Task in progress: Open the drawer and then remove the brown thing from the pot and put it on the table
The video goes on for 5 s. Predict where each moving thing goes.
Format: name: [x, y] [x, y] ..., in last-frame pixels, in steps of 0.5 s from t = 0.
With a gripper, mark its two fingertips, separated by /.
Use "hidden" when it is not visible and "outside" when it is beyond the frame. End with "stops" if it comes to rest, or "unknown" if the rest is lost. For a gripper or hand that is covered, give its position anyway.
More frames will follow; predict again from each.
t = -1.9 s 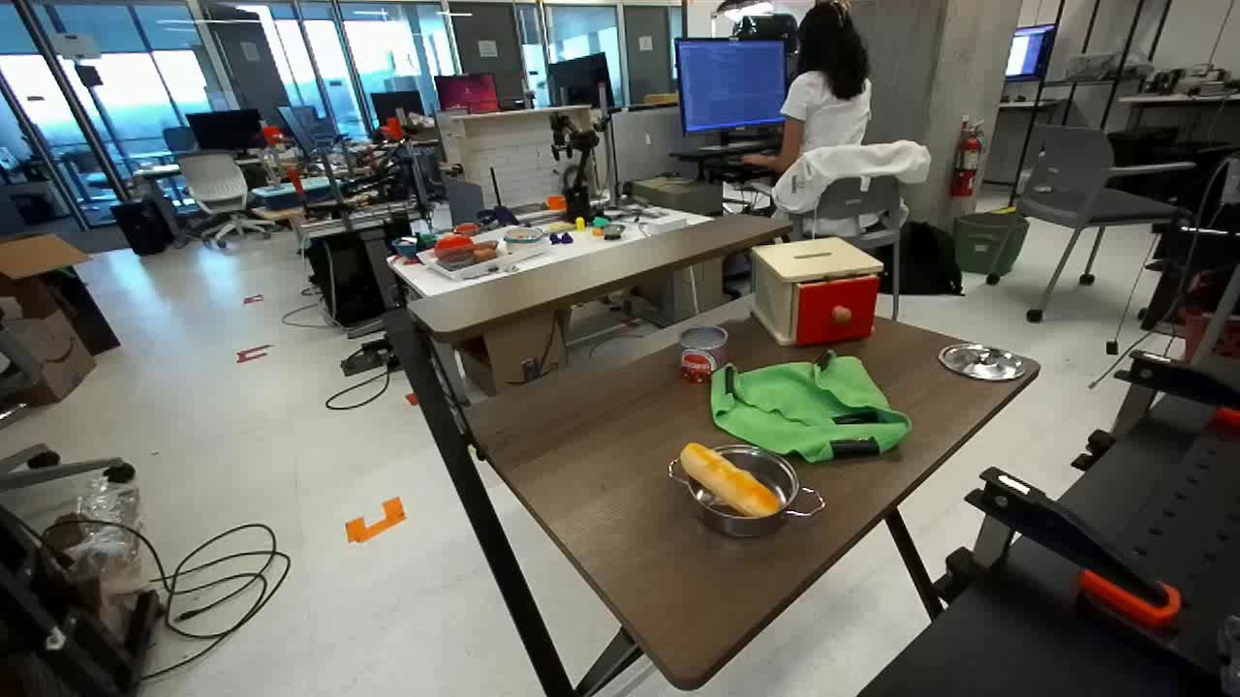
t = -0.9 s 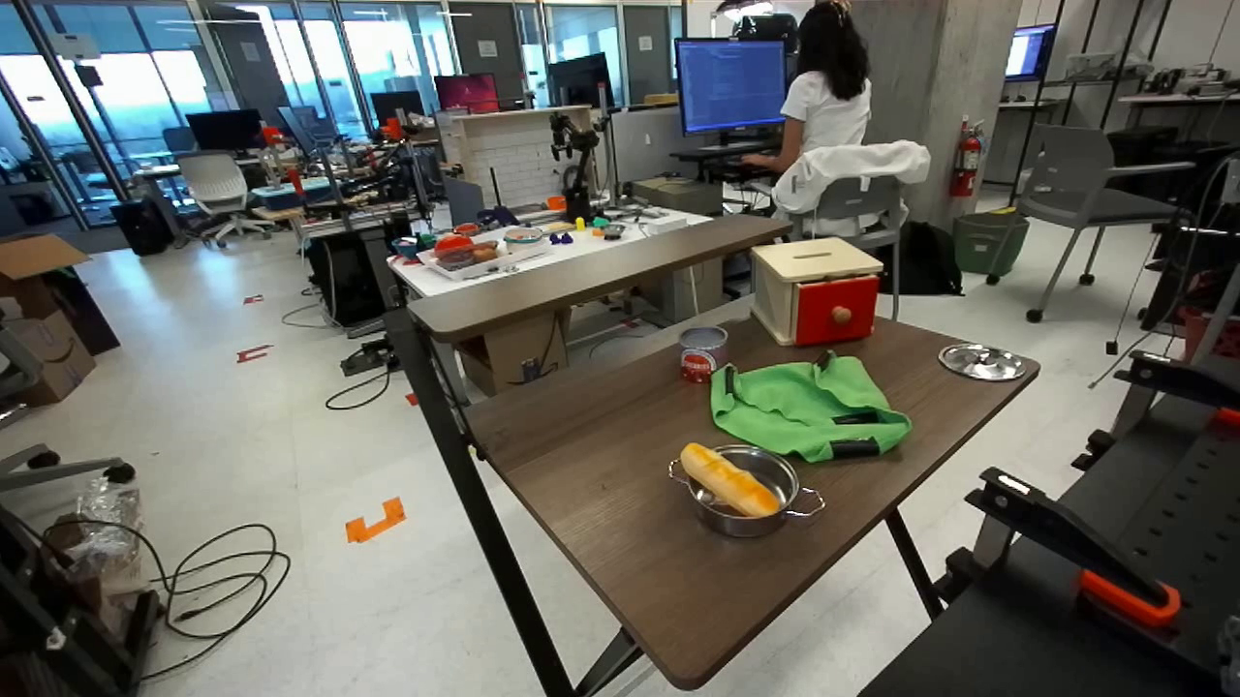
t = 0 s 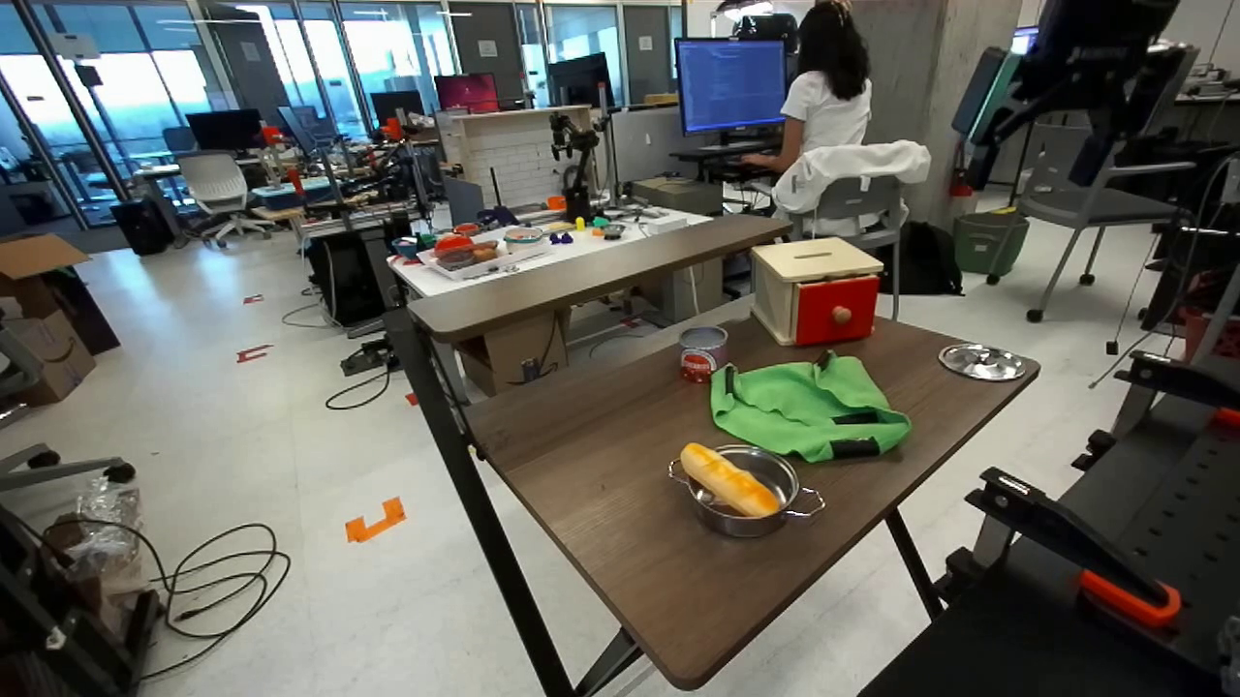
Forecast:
red-fronted wooden drawer: [829, 306] [829, 306] [829, 306] [829, 306] [829, 306] [829, 306] [829, 306] [838, 313] [846, 320] [853, 328] [853, 332]
gripper: [1075, 182]/[978, 187] [1044, 268]/[961, 278] [942, 309]/[870, 315] [904, 311]/[839, 317] [894, 309]/[833, 316] [870, 315]/[830, 321] [851, 319]/[834, 322] [856, 324]/[838, 327] [872, 336]/[853, 340] [887, 353]/[867, 357] [906, 340]/[854, 350]

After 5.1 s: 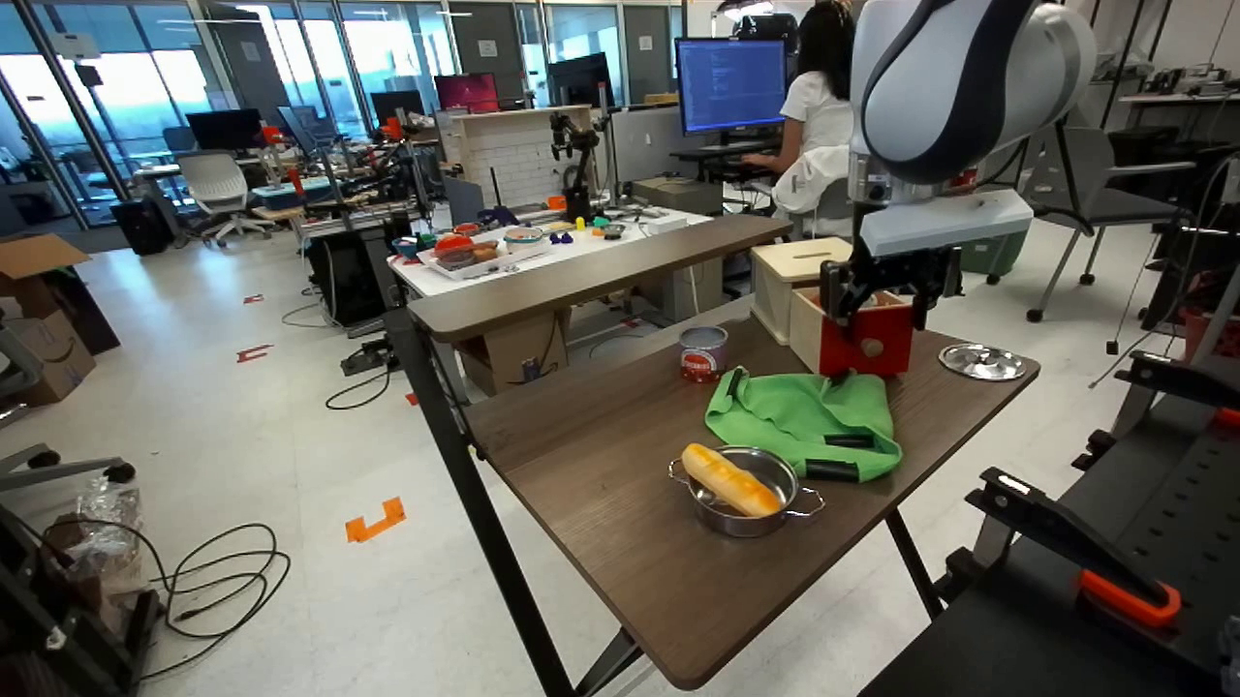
gripper: [914, 328]/[852, 340] [927, 267]/[852, 278] [845, 240]/[766, 245] [800, 319]/[713, 322] [804, 393]/[716, 403] [832, 418]/[760, 444] [792, 426]/[727, 458] [770, 431]/[704, 463] [770, 429]/[704, 461] [770, 429]/[703, 461] [746, 423]/[679, 453]

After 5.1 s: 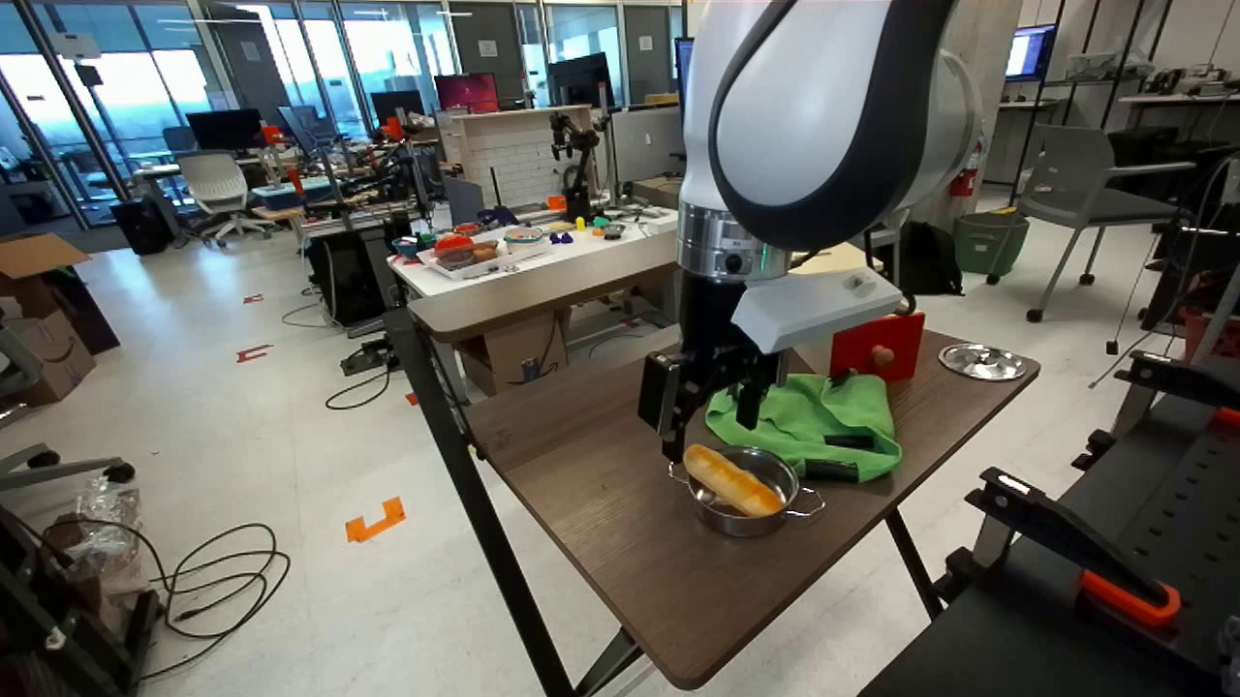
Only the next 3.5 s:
brown bread roll: [732, 480] [733, 480] [734, 480] [731, 479] [715, 471] [696, 429] [701, 410] [696, 422]
gripper: [743, 425]/[676, 456] [727, 444]/[682, 466] [736, 446]/[684, 473] [732, 452]/[694, 474] [717, 456]/[694, 468] [689, 393]/[666, 403] [705, 392]/[685, 401] [696, 407]/[670, 419]

